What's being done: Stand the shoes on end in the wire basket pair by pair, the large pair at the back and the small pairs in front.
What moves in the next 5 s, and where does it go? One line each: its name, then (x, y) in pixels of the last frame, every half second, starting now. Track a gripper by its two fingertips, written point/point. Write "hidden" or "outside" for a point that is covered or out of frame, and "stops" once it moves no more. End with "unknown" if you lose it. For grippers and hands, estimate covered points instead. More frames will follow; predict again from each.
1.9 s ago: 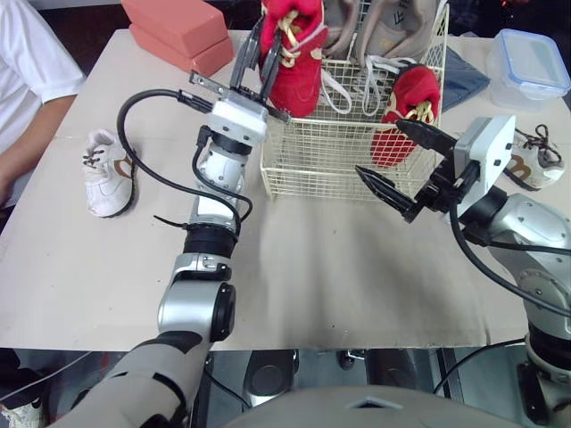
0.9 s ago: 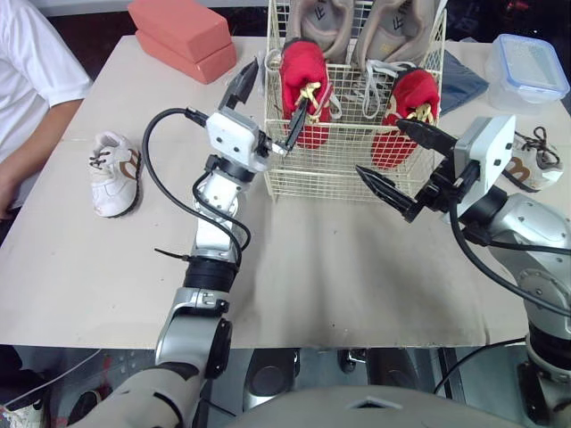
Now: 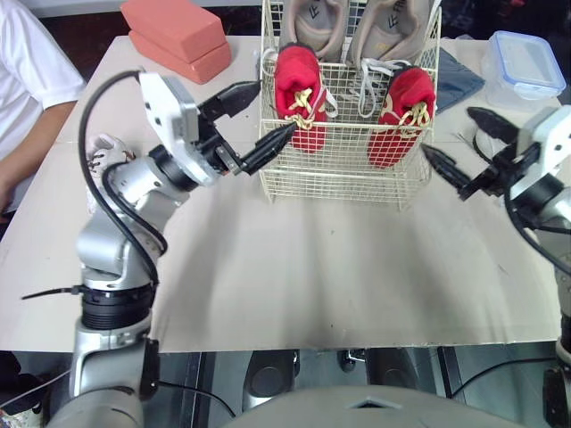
white and brown shoe: (519, 156) (515, 154) (513, 153) (513, 153) (535, 116) (408, 83) (327, 156) (315, 148) (323, 125) (337, 82) (346, 87)
left gripper: (261, 84)/(296, 125) (279, 92)/(307, 138) (294, 100)/(318, 150) (302, 109)/(325, 162) (305, 126)/(321, 182) (265, 101)/(272, 162) (277, 118)/(278, 176) (280, 140)/(285, 171) (285, 134)/(294, 152) (299, 104)/(315, 119) (310, 107)/(325, 125)
right gripper: (467, 110)/(420, 144) (525, 137)/(483, 154) (559, 159)/(521, 164) (556, 166)/(530, 168) (565, 96)/(551, 106) (479, 86)/(464, 100) (373, 128)/(384, 146) (359, 126)/(370, 140) (389, 53)/(375, 127) (395, 59)/(364, 104) (377, 71)/(368, 80)

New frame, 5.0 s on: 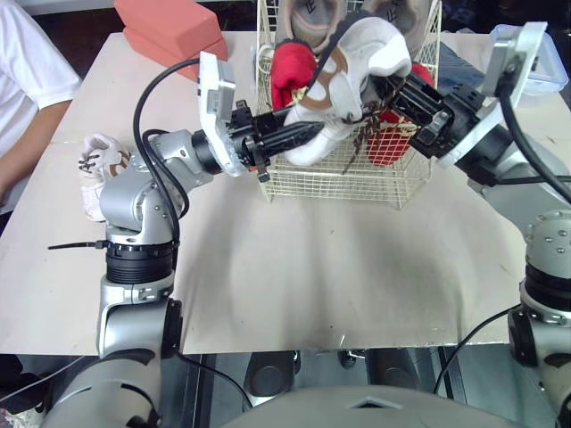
white and brown shoe: (346, 87) (380, 105) (400, 127) (401, 145) (406, 145) stops
white and brown shoe: (110, 175) hidden hidden hidden hidden (110, 175) (110, 175) (110, 175) (110, 175) (110, 175) (99, 152)
left gripper: (310, 107)/(325, 125) (307, 120)/(320, 158) (308, 133)/(319, 183) (304, 141)/(316, 191) (285, 142)/(300, 189) (267, 143)/(284, 186) (224, 128)/(249, 161) (80, 118)/(121, 133) (42, 172)/(84, 169) (74, 175)/(96, 174) (80, 155)/(89, 156)
right gripper: (377, 71)/(368, 80) (409, 86)/(400, 99) (423, 108)/(414, 126) (427, 133)/(414, 155) (456, 146)/(432, 172) (485, 158)/(451, 190) (431, 151)/(413, 212) (359, 165)/(339, 227) (367, 184)/(344, 240) (368, 183)/(344, 239) (368, 177)/(343, 234)

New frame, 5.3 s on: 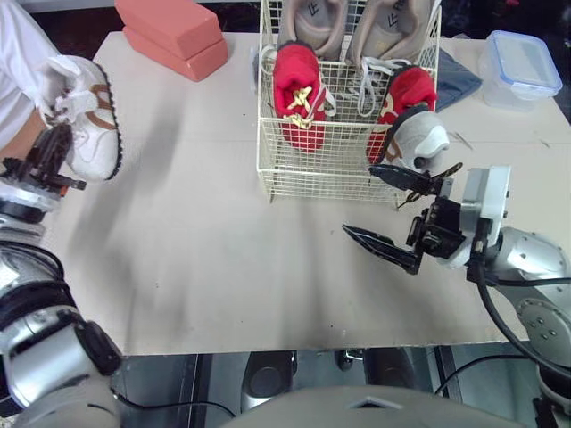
white and brown shoe: (83, 118) (237, 113) (332, 118) (336, 138) (334, 165) (333, 170) (329, 174) (280, 129) (276, 127) (284, 137) (285, 139)
left gripper: (59, 123)/(68, 123) (201, 116)/(209, 128) (291, 118)/(303, 143) (297, 124)/(319, 166) (293, 107)/(320, 163) (303, 119)/(321, 177) (308, 142)/(310, 153) (243, 102)/(254, 111) (242, 111)/(255, 124) (257, 134)/(270, 150) (245, 150)/(287, 173)
right gripper: (368, 168)/(342, 226) (361, 145)/(333, 188) (354, 135)/(330, 162) (349, 145)/(336, 159) (348, 168)/(337, 184) (350, 173)/(338, 190) (348, 176)/(338, 194) (375, 154)/(349, 195) (384, 154)/(352, 200) (387, 159)/(354, 207) (389, 160)/(355, 209)

